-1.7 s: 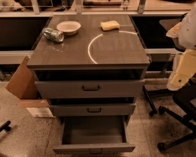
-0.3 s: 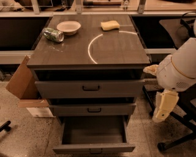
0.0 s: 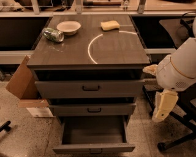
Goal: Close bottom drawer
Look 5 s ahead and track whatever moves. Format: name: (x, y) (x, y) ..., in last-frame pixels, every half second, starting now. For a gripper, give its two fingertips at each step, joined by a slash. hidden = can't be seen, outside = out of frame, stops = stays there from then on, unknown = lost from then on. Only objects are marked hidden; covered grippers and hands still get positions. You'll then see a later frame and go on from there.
robot gripper with yellow fingers: (143, 70)/(156, 120) (136, 80)/(152, 130) (127, 95)/(145, 142) (120, 106)/(139, 152) (115, 111)/(136, 154) (109, 118)/(131, 156) (104, 125)/(126, 156) (98, 134)/(120, 156) (96, 137)/(118, 156) (98, 139)/(118, 156) (101, 140)/(119, 156)

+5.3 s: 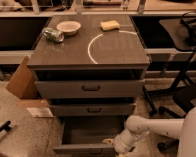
robot gripper with yellow fingers: (103, 141)/(119, 156) (102, 147)/(116, 156) (104, 155)/(111, 156) (107, 156)/(109, 156) (108, 156)/(110, 156) (110, 156)/(112, 156) (111, 156)/(113, 156) (111, 154)/(113, 156) (111, 152)/(113, 154) (111, 152)/(113, 154) (111, 150)/(113, 152)

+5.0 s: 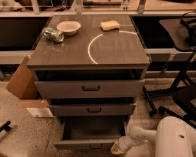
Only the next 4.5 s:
grey drawer with black handle: (94, 132) (94, 130) (94, 128) (94, 126) (94, 125) (94, 124) (93, 122) stops
robot gripper with yellow fingers: (111, 150)/(113, 152) (110, 145)/(112, 147) (109, 139)/(111, 141) (108, 134)/(109, 136) (107, 131)/(108, 133) (106, 128)/(107, 130) (106, 126)/(107, 128) (105, 125)/(106, 127) (106, 128)/(107, 130) (106, 131)/(107, 133)

